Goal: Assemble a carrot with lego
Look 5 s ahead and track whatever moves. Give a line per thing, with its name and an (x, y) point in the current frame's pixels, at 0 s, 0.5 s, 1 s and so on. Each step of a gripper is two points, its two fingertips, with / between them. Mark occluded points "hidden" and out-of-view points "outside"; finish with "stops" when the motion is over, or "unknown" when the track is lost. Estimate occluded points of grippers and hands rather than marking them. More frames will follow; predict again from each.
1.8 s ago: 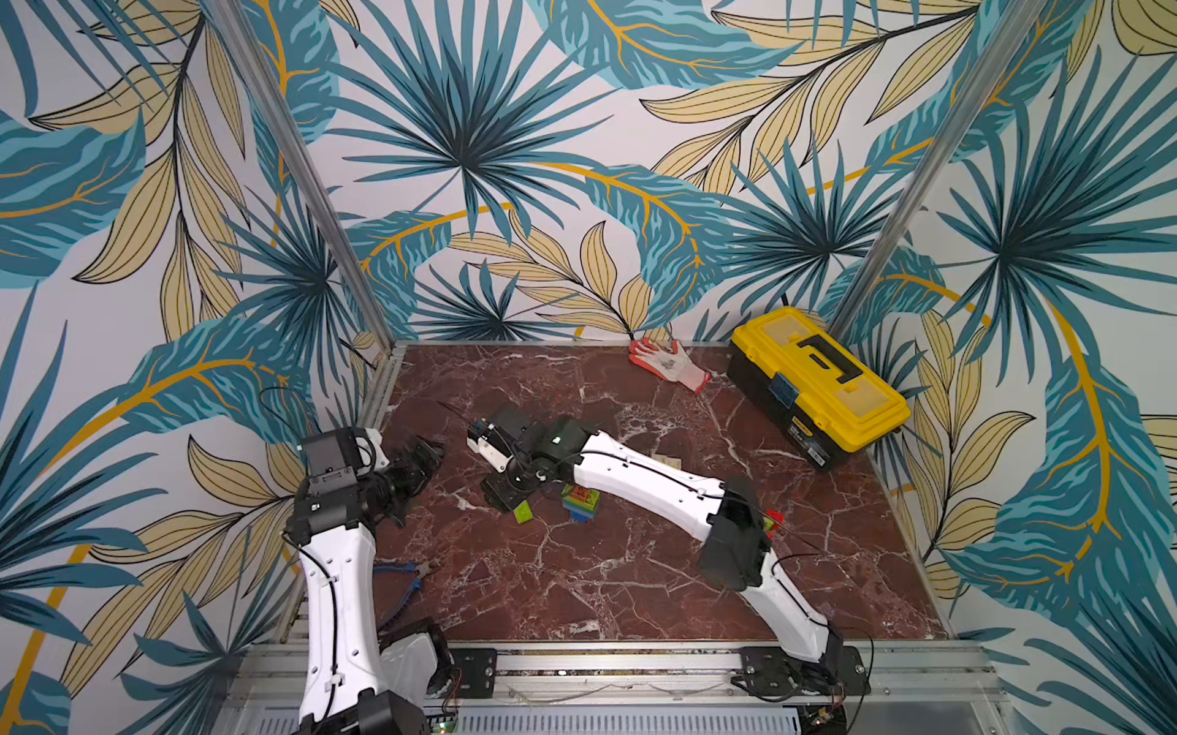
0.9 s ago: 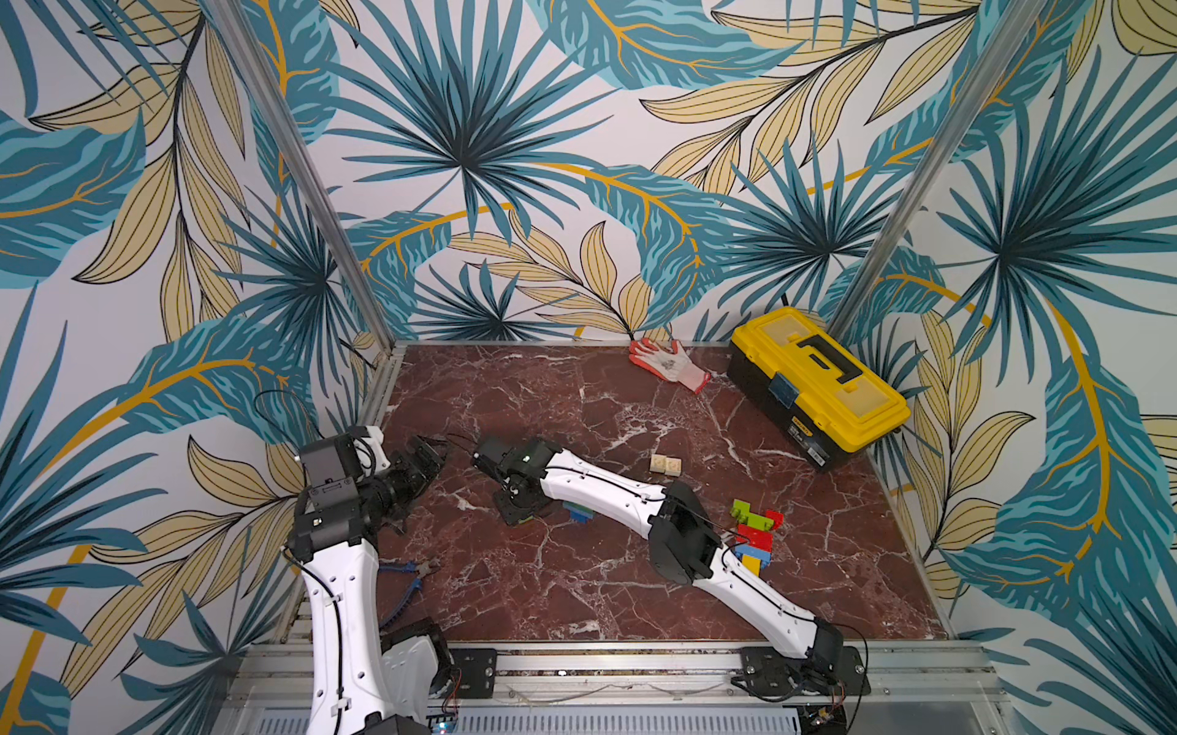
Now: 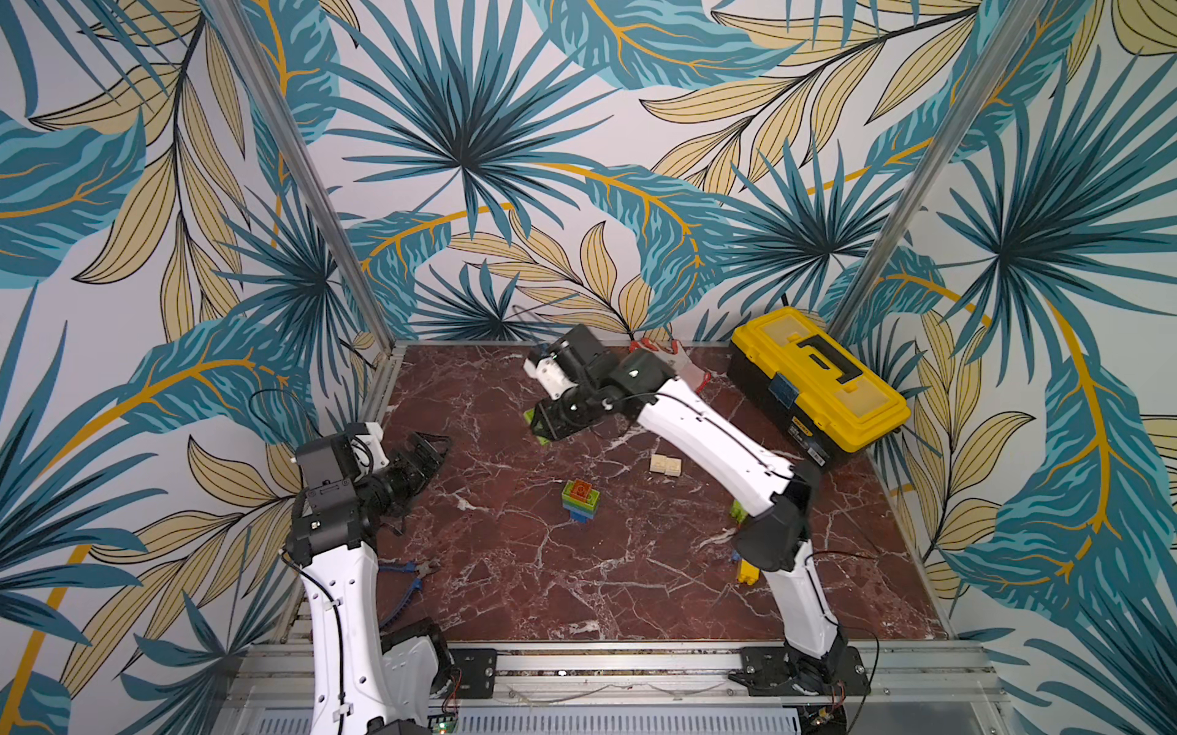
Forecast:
lime green lego brick: (537, 424) (600, 463) (583, 480) stops
robot's left gripper: (429, 475)/(452, 440) (524, 493)/(551, 467) (534, 495)/(559, 472) (539, 492)/(562, 470) (540, 498)/(563, 476) stops
robot's right gripper: (533, 430)/(545, 424) (602, 475)/(611, 465) (585, 490)/(594, 479) (576, 485)/(584, 474) (576, 490)/(584, 479) stops

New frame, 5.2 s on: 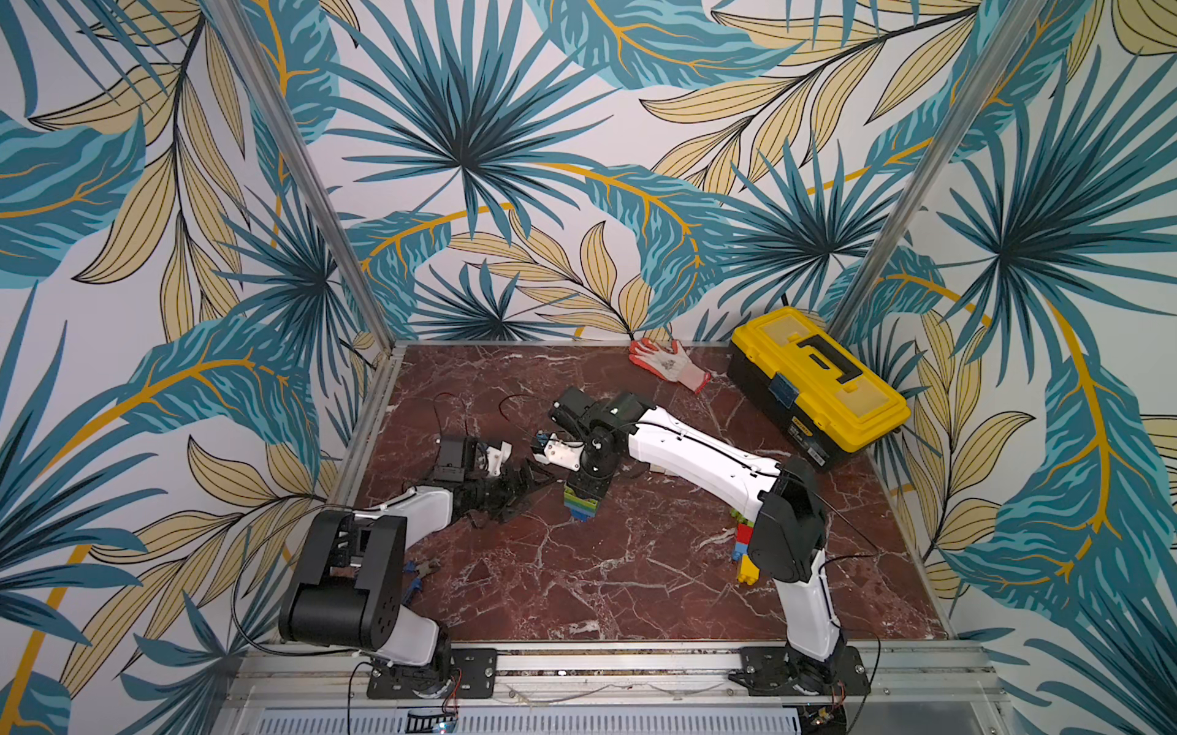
robot's left gripper: (532, 502)/(554, 478) (532, 504)/(554, 480) (532, 504)/(554, 479) (528, 497)/(550, 472) (521, 478)/(546, 454) (517, 481)/(542, 456) (516, 482)/(541, 456) (515, 482)/(540, 456) (515, 482)/(539, 456) (515, 483)/(539, 457) (534, 483)/(559, 463)
robot's right gripper: (581, 496)/(587, 481) (582, 498)/(586, 481) (577, 505)/(583, 473) (646, 446)/(671, 406) (669, 465)/(688, 438) (669, 472)/(683, 449) (674, 480)/(684, 461) (673, 477)/(681, 462) (673, 475)/(678, 464) (673, 467)/(680, 459) (645, 467)/(658, 463)

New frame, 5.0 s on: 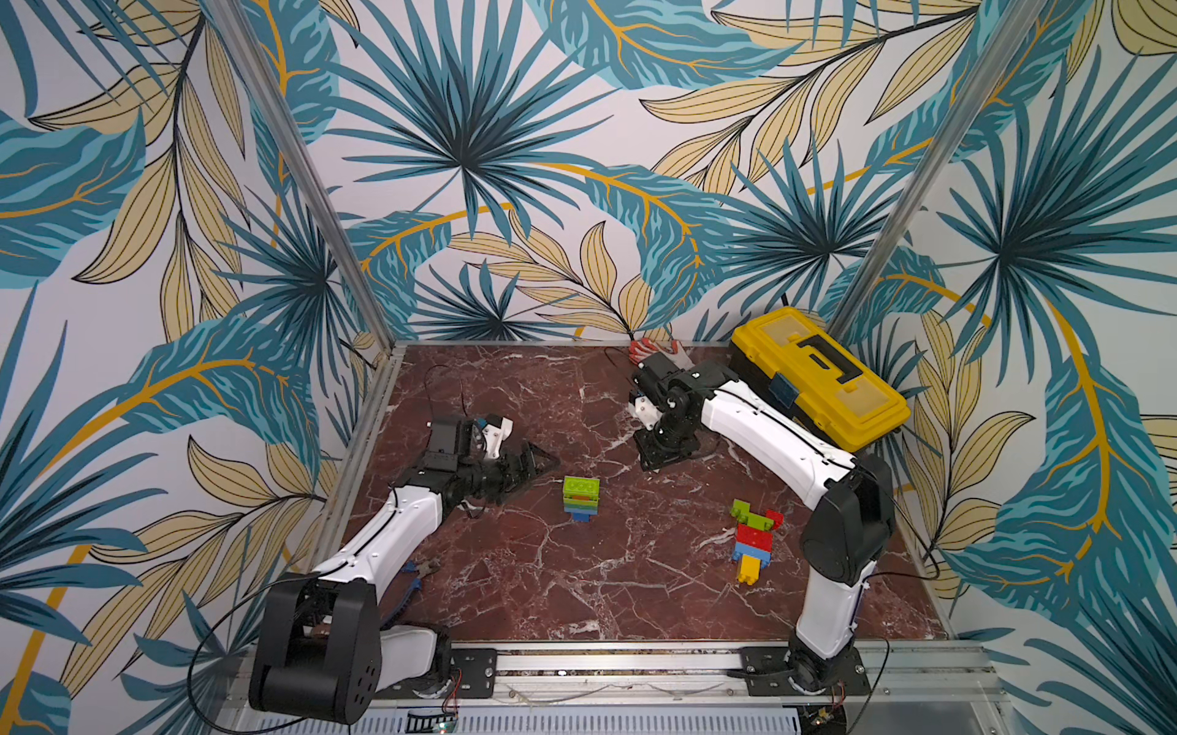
small cream lego brick: (649, 461) (618, 476) (605, 484) (600, 485) (600, 485) (600, 485) (600, 486) stops
robot's left gripper: (534, 483)/(559, 463) (544, 500)/(568, 483) (549, 507)/(574, 491) stops
robot's right gripper: (645, 467)/(658, 463) (611, 480)/(627, 480) (593, 485)/(608, 485) (591, 488)/(607, 488) (591, 489)/(607, 489) (592, 489)/(608, 489) (593, 489)/(609, 490) (595, 490)/(611, 491) (591, 491)/(607, 493) (592, 494)/(608, 494) (593, 501)/(610, 501)

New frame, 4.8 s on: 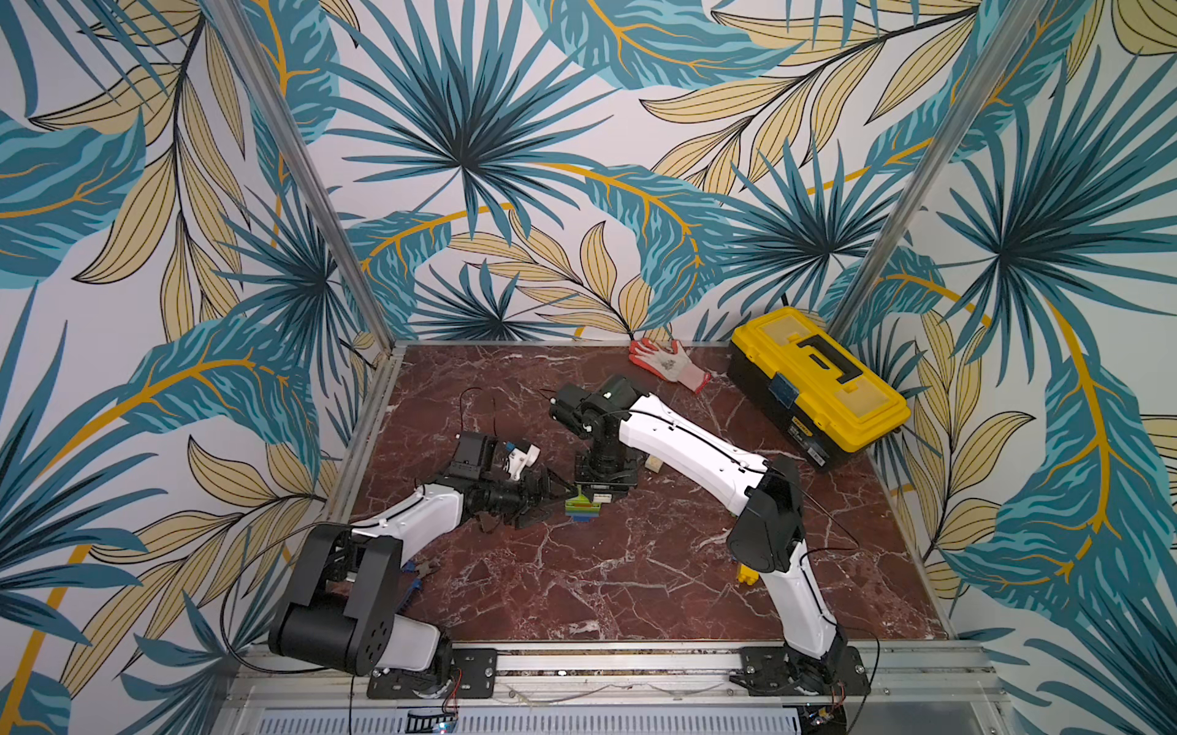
robot's right gripper: (595, 501)/(611, 502) (592, 496)/(608, 497) (591, 491)/(607, 492) (590, 490)/(606, 490) (586, 488)/(606, 489) (587, 486)/(613, 487) (585, 480)/(615, 482) (589, 471)/(622, 475) (587, 467)/(616, 480) (592, 471)/(616, 484) (594, 475)/(616, 487)

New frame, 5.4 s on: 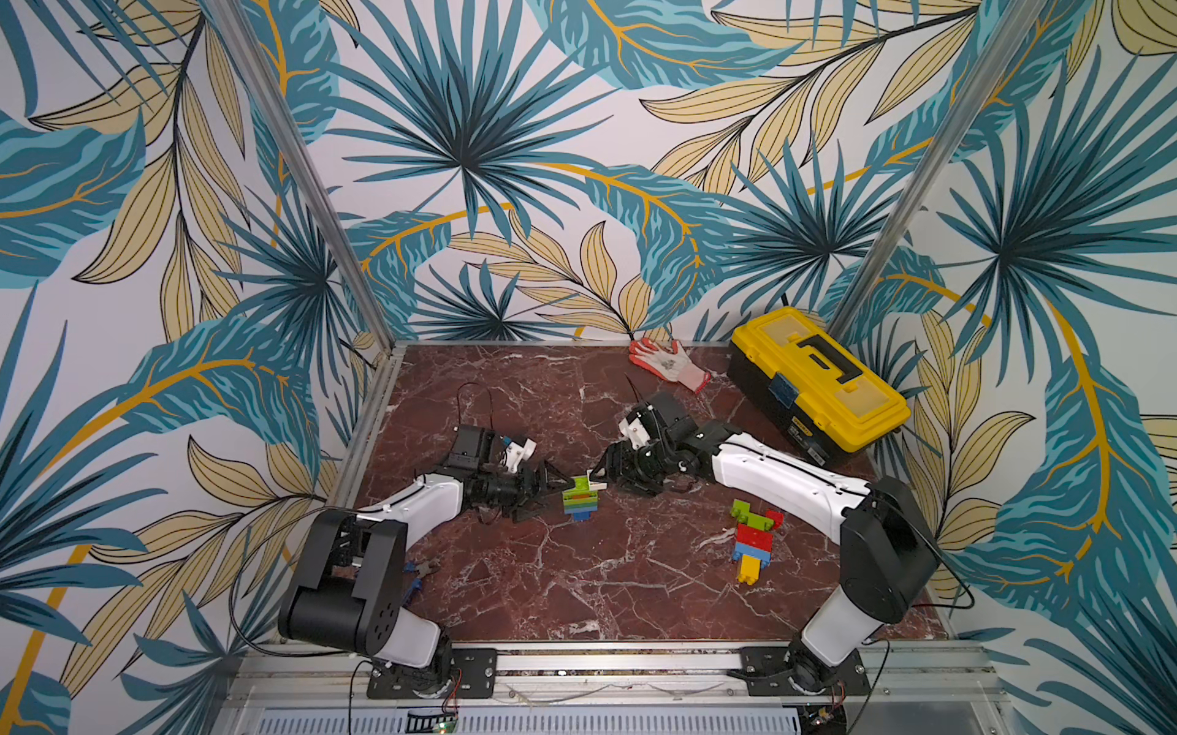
small cream lego brick: hidden hidden hidden (655, 461) (655, 461) (655, 463) (655, 465) (657, 477) (639, 545) (636, 553) hidden
robot's left gripper: (550, 506)/(573, 485) (550, 506)/(573, 485) (550, 506)/(573, 485) (545, 505)/(570, 484) (546, 505)/(571, 483) (547, 503)/(571, 481) (547, 503)/(572, 481) (546, 503)/(571, 482) (538, 503)/(566, 484) (535, 522)/(570, 508) (608, 542)/(656, 558)
robot's right gripper: (592, 477)/(615, 487) (593, 478)/(619, 487) (607, 438)/(644, 452) (645, 443)/(690, 451) (648, 460)/(684, 469) (647, 459)/(670, 466) (647, 461)/(662, 465) (652, 473)/(666, 477) (630, 544)/(646, 547) (620, 540)/(657, 551) (695, 525)/(743, 544)

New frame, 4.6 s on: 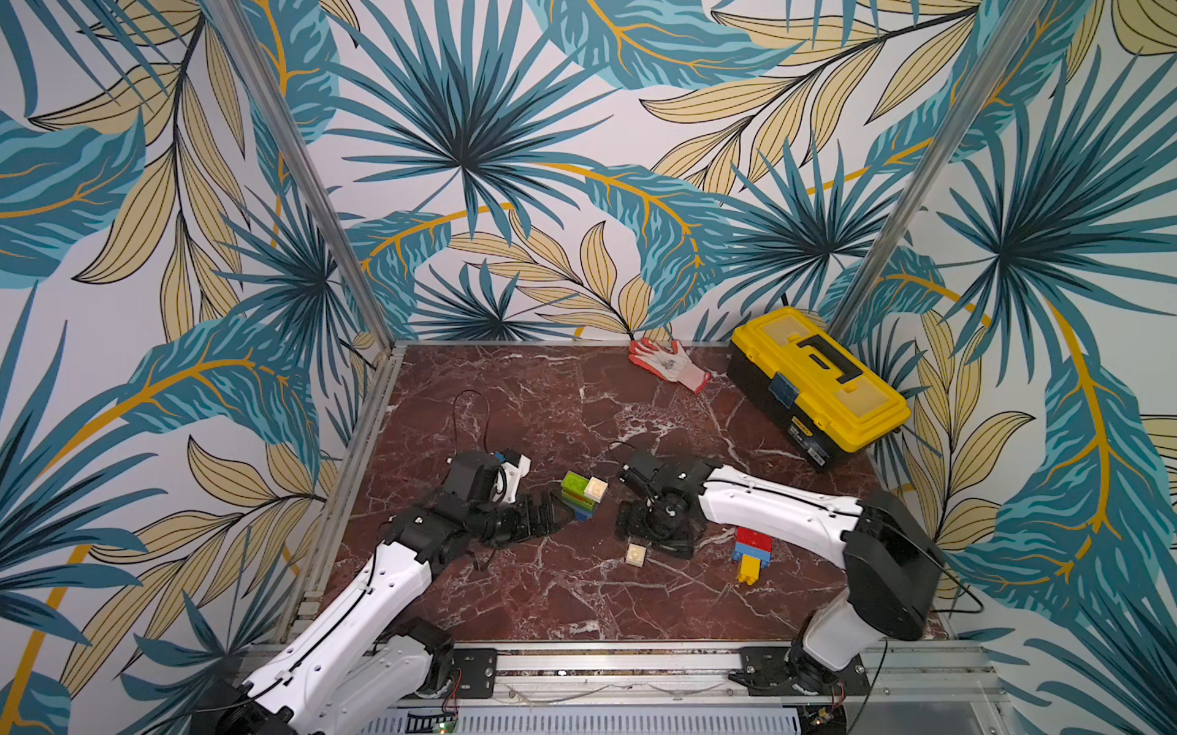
robot's left gripper: (538, 527)/(575, 515) (614, 541)/(661, 558) (621, 541)/(656, 555) (621, 549)/(649, 559) (627, 552)/(648, 560) (630, 552)/(645, 558) (634, 553)/(649, 558) (633, 499)/(650, 505) (548, 472)/(564, 476) (555, 466)/(571, 471) (557, 468)/(572, 473)
robot's right gripper: (621, 538)/(666, 552) (705, 521)/(754, 541) (733, 519)/(782, 540) (736, 523)/(783, 545) (736, 527)/(782, 549) (737, 527)/(783, 549) (737, 527)/(784, 549) (696, 517)/(732, 538) (614, 489)/(639, 506) (594, 477)/(615, 495) (592, 477)/(610, 495)

